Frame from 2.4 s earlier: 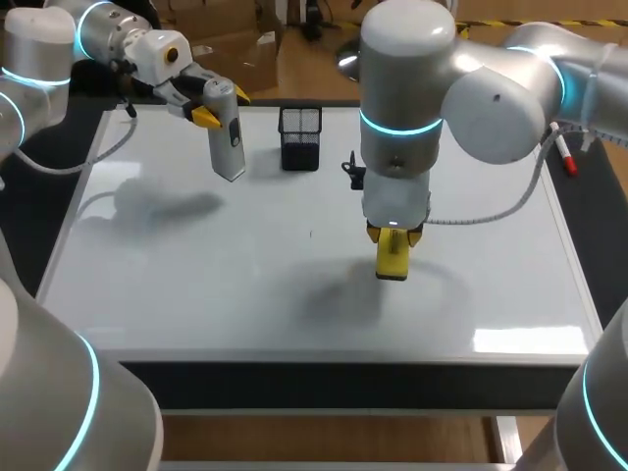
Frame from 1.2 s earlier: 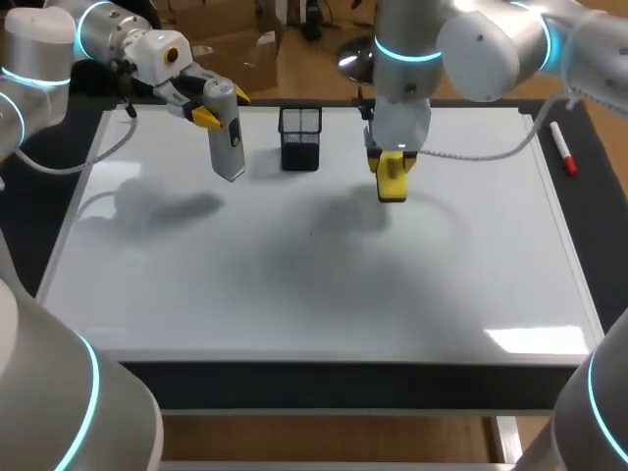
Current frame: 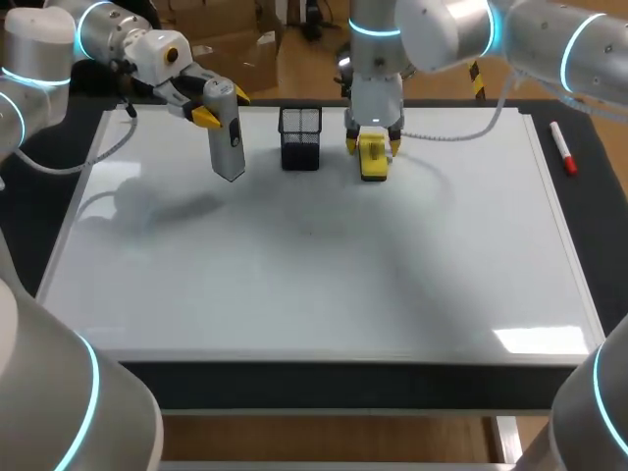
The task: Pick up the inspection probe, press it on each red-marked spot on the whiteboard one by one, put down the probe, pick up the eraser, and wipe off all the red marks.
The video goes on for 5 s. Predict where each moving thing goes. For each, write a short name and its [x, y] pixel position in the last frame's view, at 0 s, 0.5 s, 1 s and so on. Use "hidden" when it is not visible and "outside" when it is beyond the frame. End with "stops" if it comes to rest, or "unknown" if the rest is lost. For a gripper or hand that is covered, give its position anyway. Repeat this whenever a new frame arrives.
gray inspection probe: [225, 129] [225, 129] [225, 129] [225, 129] [224, 126] [223, 124] [221, 115] [220, 84] [239, 64] [260, 53] [273, 55]
robot's left gripper: [231, 108] [231, 108] [231, 108] [231, 108] [231, 108] [231, 108] [226, 95] [221, 58] [249, 37] [269, 24] [287, 28]
robot's right gripper: [374, 150] [387, 145] [419, 123] [456, 108] [462, 110] stops

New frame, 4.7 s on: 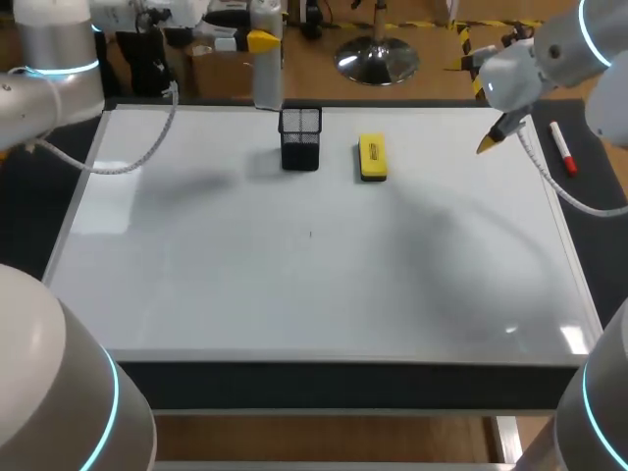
gray inspection probe: [267, 51] [277, 58] [287, 65] [293, 71] [296, 77] [299, 85] [301, 94] [302, 104] [302, 111] [301, 116] [300, 118]
robot's left gripper: [277, 26] [293, 30] [299, 38] [301, 42] [304, 50] [308, 57] [310, 66] [312, 77] [311, 83] [311, 86] [298, 75]

